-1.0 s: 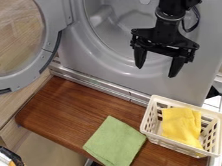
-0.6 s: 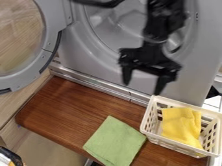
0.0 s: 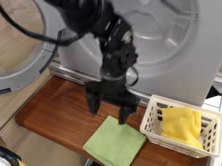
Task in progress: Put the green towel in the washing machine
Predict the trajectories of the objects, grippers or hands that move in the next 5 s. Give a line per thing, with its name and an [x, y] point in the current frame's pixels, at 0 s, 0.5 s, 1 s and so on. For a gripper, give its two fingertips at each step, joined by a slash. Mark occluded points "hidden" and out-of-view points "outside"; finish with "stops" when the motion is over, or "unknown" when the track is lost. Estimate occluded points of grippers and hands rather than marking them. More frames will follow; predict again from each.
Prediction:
green towel: [115, 142] [115, 143] [116, 145] [118, 142] [117, 115] [118, 87] [129, 54] [128, 49] [128, 48] stops
black robot gripper: [93, 114]/[122, 124] [92, 140]/[115, 151] [101, 149]/[119, 158] [107, 144]/[116, 149] [108, 113]/[117, 117] [110, 83]/[119, 86] [121, 52]/[129, 55] [117, 48]/[127, 52] [115, 46]/[135, 52] [120, 46]/[146, 52] [126, 66]/[155, 70]

